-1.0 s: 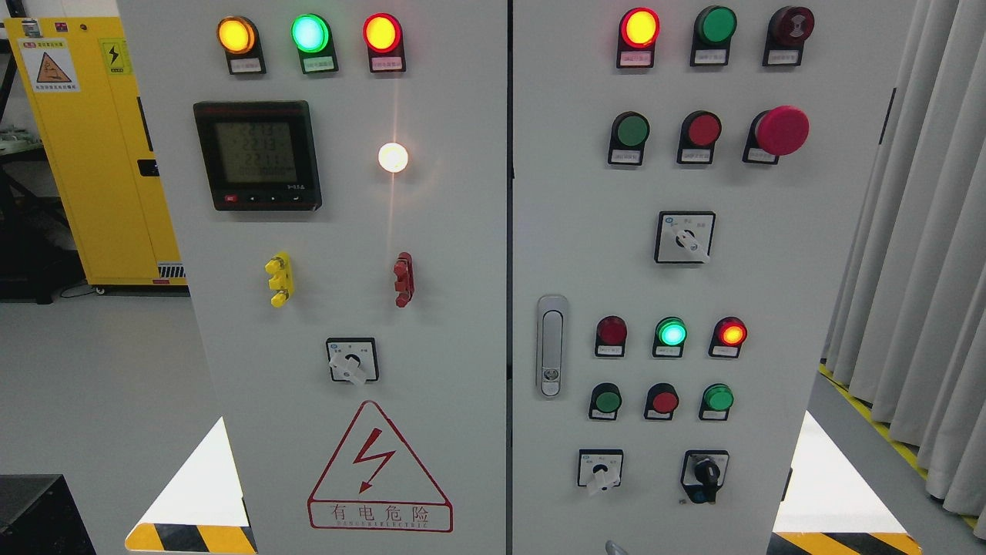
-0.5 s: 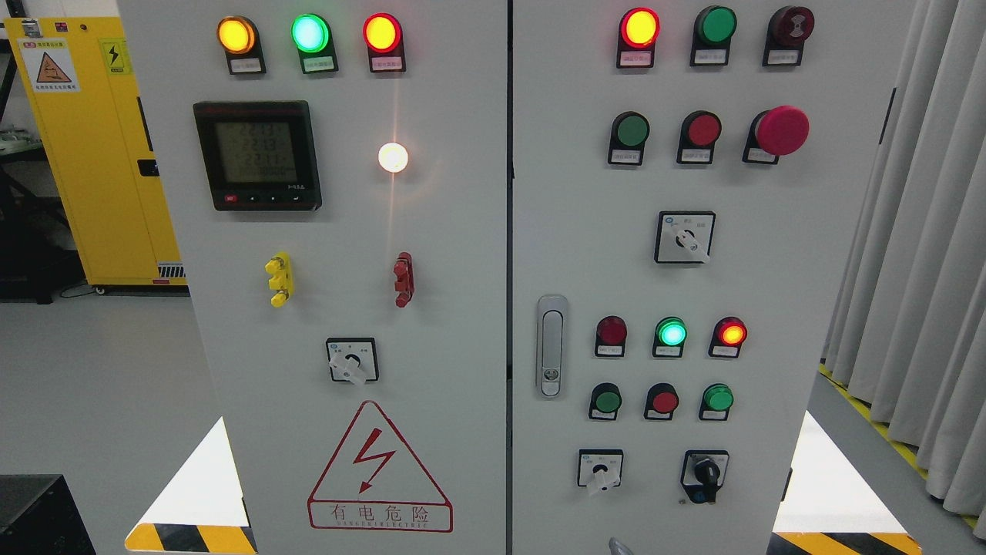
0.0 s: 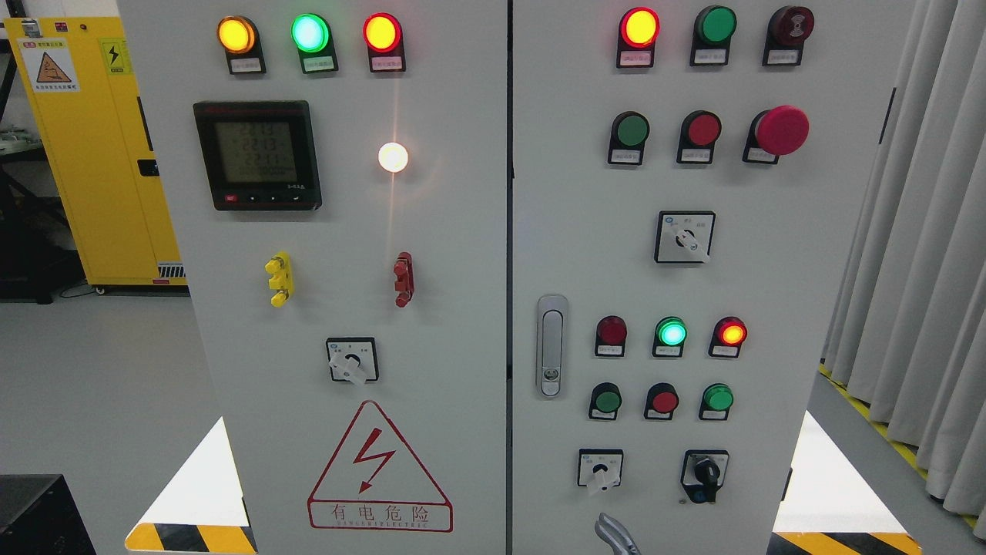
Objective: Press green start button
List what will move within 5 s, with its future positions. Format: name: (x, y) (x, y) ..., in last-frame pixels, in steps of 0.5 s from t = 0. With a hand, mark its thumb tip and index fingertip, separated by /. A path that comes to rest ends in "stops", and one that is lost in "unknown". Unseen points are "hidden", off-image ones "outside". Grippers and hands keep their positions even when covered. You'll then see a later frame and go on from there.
robot hand: (590, 553)/(601, 515) (569, 553)/(575, 483) (576, 535)/(592, 441) (584, 504)/(594, 417) (589, 487)/(598, 409) (596, 479)/(600, 405) (606, 473)/(611, 403) (602, 467)/(608, 399) (600, 466)/(605, 398) (601, 466)/(606, 399) (604, 476)/(604, 402)

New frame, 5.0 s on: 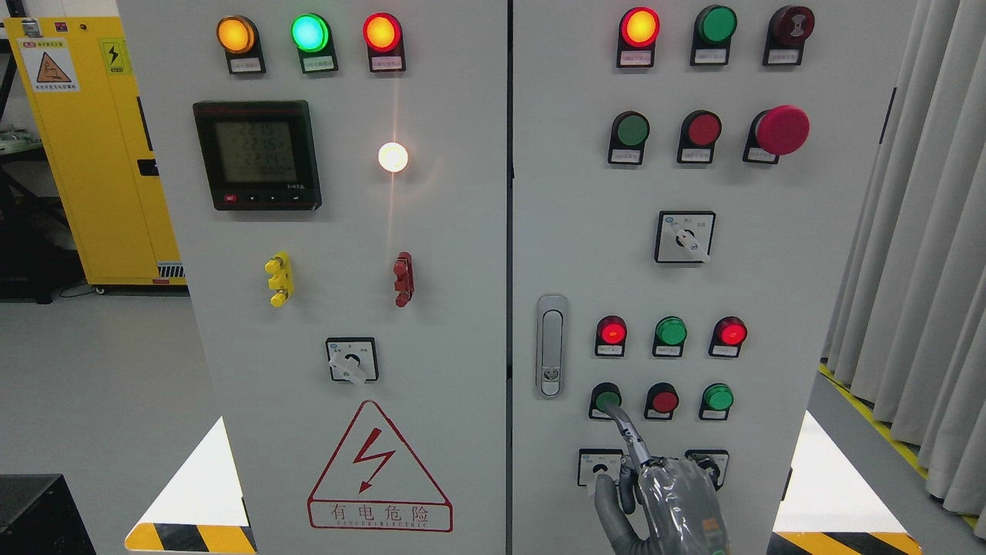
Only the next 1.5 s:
robot hand: (604, 476)/(604, 402) (607, 487)/(612, 412) (605, 509)/(625, 429) (598, 524)/(625, 434)

